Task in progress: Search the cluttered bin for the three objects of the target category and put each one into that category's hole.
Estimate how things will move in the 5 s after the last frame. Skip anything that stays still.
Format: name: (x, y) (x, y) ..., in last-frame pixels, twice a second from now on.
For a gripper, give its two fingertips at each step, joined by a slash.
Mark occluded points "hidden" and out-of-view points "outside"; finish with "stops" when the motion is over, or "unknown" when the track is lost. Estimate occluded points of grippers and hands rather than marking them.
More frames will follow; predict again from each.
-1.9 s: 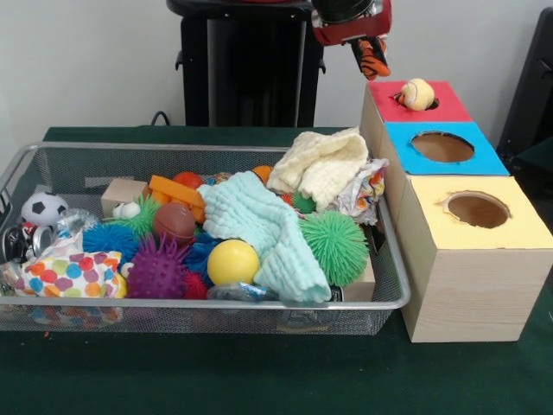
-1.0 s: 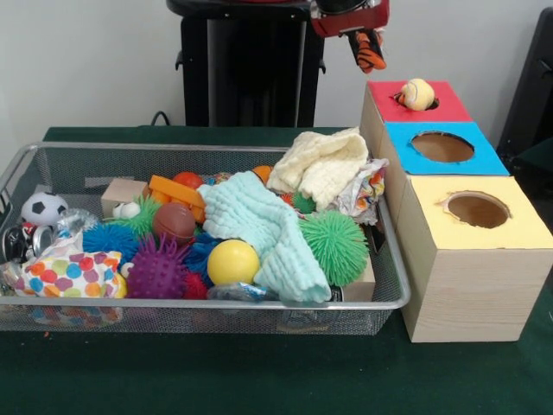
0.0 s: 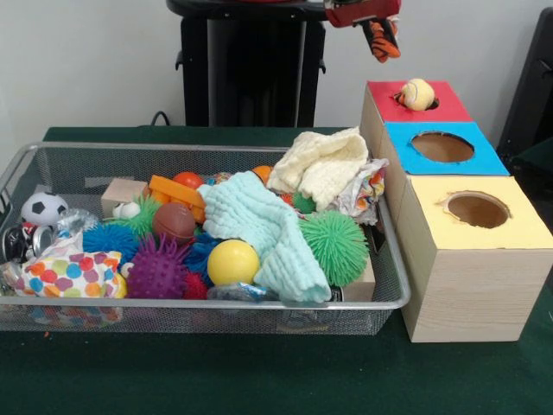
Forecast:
orange tiger-striped plush toy: (384, 41) (407, 53) (416, 57) (417, 57) (418, 63) (418, 67) (418, 67) (418, 66) (417, 66) (407, 62) (400, 61)
gripper: (386, 55)/(383, 56) (407, 66)/(404, 67) (418, 72)/(415, 73) (418, 72)/(415, 73) (418, 80)/(415, 81) (418, 83)/(415, 83) (418, 82)/(415, 83) (418, 82)/(415, 83) (418, 82)/(415, 83) (408, 78)/(405, 79) (401, 75)/(398, 76)

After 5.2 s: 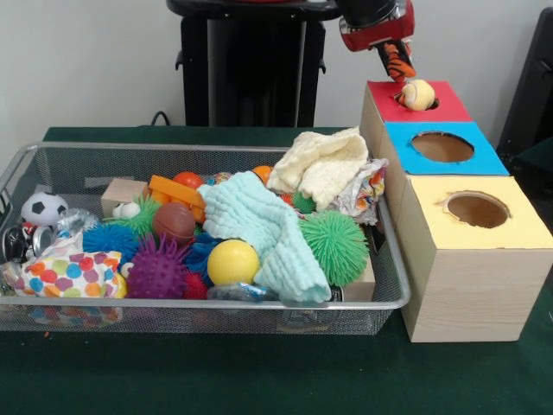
orange tiger-striped plush toy: (399, 61) (392, 59) (391, 58) (394, 57) (402, 56) (407, 56) (409, 59) (412, 63) (420, 75) (426, 88) (420, 102)
gripper: (400, 75)/(397, 76) (391, 73)/(388, 74) (390, 72)/(387, 72) (393, 71)/(390, 72) (404, 70)/(401, 71) (408, 70)/(405, 71) (409, 73)/(406, 74) (413, 78)/(410, 79) (421, 87)/(418, 87) (427, 101)/(424, 102) (419, 121)/(416, 121)

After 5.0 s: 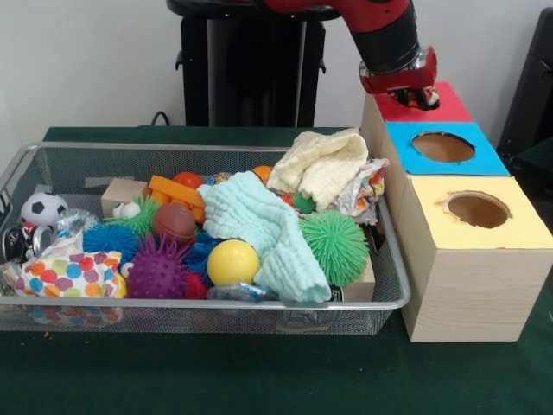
orange tiger-striped plush toy: (420, 102) (416, 106) (412, 103) (409, 95) (389, 99) (351, 120) hidden hidden hidden hidden hidden
gripper: (419, 120)/(416, 121) (427, 128)/(408, 129) (423, 125)/(403, 127) (419, 113)/(399, 115) (399, 87)/(372, 89) (368, 87)/(341, 87) (361, 91)/(335, 90) (348, 102)/(322, 101) (337, 105)/(312, 104) (329, 106)/(305, 106) (333, 124)/(310, 124)

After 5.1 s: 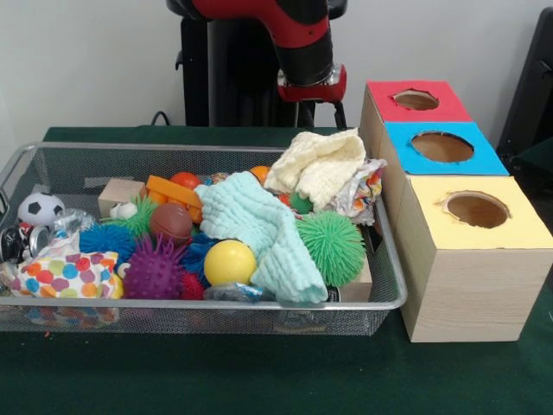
gripper: (335, 129)/(312, 129) (340, 136)/(318, 137) (344, 133)/(322, 135) (335, 137)/(313, 139) (326, 148)/(305, 149) (326, 147)/(304, 149) (326, 146)/(304, 149) (320, 151)/(297, 153) (293, 154)/(269, 154) (281, 154)/(256, 154) (290, 156)/(266, 156)

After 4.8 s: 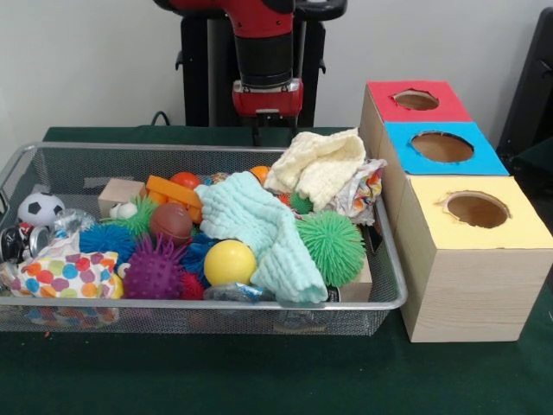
gripper: (286, 155)/(261, 156) (299, 158)/(275, 159) (310, 162)/(286, 164) (317, 164)/(293, 168) (325, 153)/(301, 157) (334, 134)/(309, 139) (334, 129)/(309, 134) (337, 128)/(311, 133) (335, 126)/(308, 132) (332, 125)/(305, 131) (330, 127)/(303, 132)

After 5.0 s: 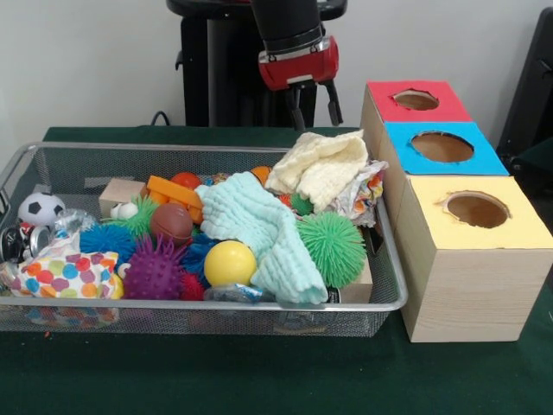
cream cloth: (320, 167) (319, 168) (317, 169) (315, 169) (307, 169) (291, 169) (258, 169) (226, 173) (205, 178) (203, 175) (205, 173)
orange plastic toy: (175, 197) (175, 197) (175, 197) (175, 197) (174, 197) (173, 197) (168, 198) (164, 198) (152, 198) stops
small wooden block: (122, 198) (122, 198) (122, 198) (122, 198) (119, 199) (113, 201) (105, 202) stops
gripper: (330, 127)/(303, 132) (325, 141)/(297, 145) (322, 160)/(294, 163) (316, 174)/(292, 176) (301, 179)/(301, 179) (274, 180)/(274, 180) (237, 179)/(237, 179) (192, 187)/(192, 187) (177, 193)/(146, 190) (159, 177)/(128, 174) (146, 145)/(113, 140)

